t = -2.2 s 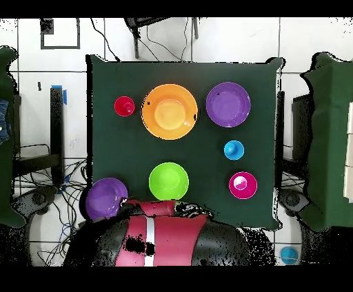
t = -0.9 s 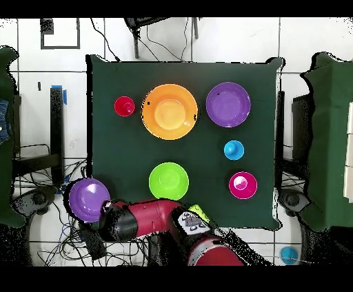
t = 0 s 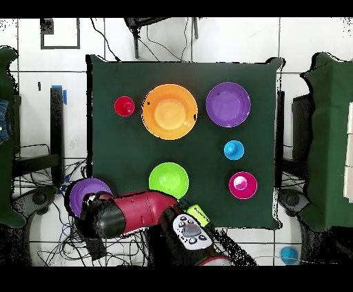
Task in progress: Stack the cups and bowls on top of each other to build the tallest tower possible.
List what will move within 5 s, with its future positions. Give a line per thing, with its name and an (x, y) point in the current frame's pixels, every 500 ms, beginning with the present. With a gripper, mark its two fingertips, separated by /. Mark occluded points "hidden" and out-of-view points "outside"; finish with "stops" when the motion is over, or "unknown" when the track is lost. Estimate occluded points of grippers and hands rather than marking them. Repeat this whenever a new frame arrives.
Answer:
purple bowl: (91, 200) (91, 200) (92, 200) (92, 200) (92, 200) (92, 200) (92, 200) (92, 200) (92, 200) (88, 199) (92, 187)
gripper: (99, 196)/(111, 196) (101, 199)/(113, 200) (107, 208)/(118, 207) (111, 212)/(122, 210) (113, 211)/(124, 209) (111, 212)/(121, 210) (106, 210)/(115, 208) (104, 211)/(113, 209) (102, 211)/(111, 208) (99, 209)/(109, 206) (102, 201)/(102, 201)

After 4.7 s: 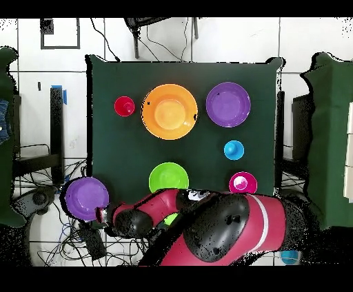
purple bowl: (87, 199) (95, 180) hidden hidden hidden hidden hidden hidden hidden hidden hidden
gripper: (99, 208)/(108, 205) (102, 200)/(102, 200) (104, 197)/(104, 197) (105, 197)/(105, 197) (109, 195)/(109, 195) (109, 190)/(119, 187) (113, 183)/(123, 180) (120, 178)/(130, 176) (125, 172)/(136, 171) (136, 164)/(147, 165) (147, 153)/(158, 154)

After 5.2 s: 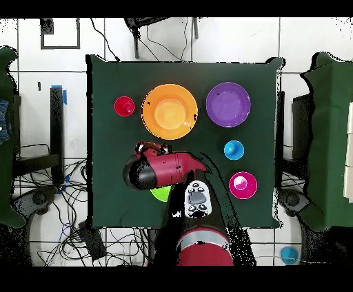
gripper: (153, 141)/(164, 142) (161, 133)/(171, 135) (165, 134)/(175, 137) (163, 133)/(173, 135) (154, 135)/(164, 137) (137, 143)/(148, 144) (135, 153)/(146, 153) (144, 167)/(154, 167) (150, 172)/(161, 173) (154, 174)/(164, 175) (159, 175)/(168, 176)

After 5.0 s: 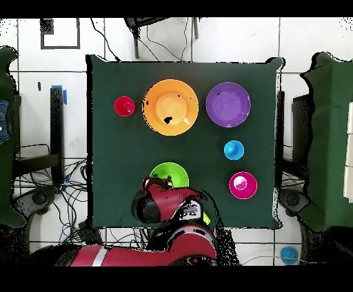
gripper: (158, 175)/(168, 176) (160, 180)/(169, 181) (159, 179)/(169, 180) (156, 172)/(166, 173) (151, 170)/(162, 170) (150, 168)/(160, 169) (148, 168)/(159, 168) (146, 169)/(157, 169) (144, 174)/(154, 174) (149, 177)/(157, 177) (154, 175)/(158, 175)

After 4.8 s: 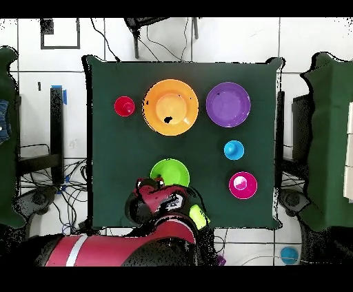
green bowl: (170, 178) (170, 178) (173, 178) (173, 181) hidden (163, 155) (164, 135) (172, 118) (175, 110) (173, 108) (170, 106)
gripper: (154, 175)/(158, 175) (154, 175)/(158, 175) (158, 174)/(159, 174) (155, 176)/(155, 176) (152, 170)/(152, 170) (145, 149)/(145, 149) (148, 121)/(148, 121) (156, 106)/(156, 106) (161, 98)/(162, 99) (157, 97)/(167, 99) (153, 94)/(164, 96)

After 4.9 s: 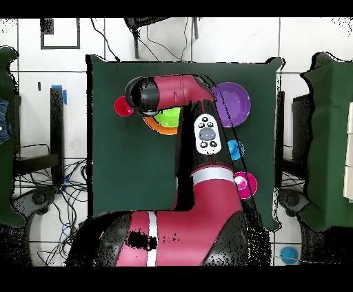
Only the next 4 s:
gripper: (154, 94)/(165, 96) (145, 97)/(157, 100) (139, 107)/(152, 109) (135, 121)/(147, 122) (143, 138)/(155, 139) (158, 156)/(170, 156) (171, 168)/(182, 167) (195, 172)/(206, 173) (220, 179)/(231, 181)

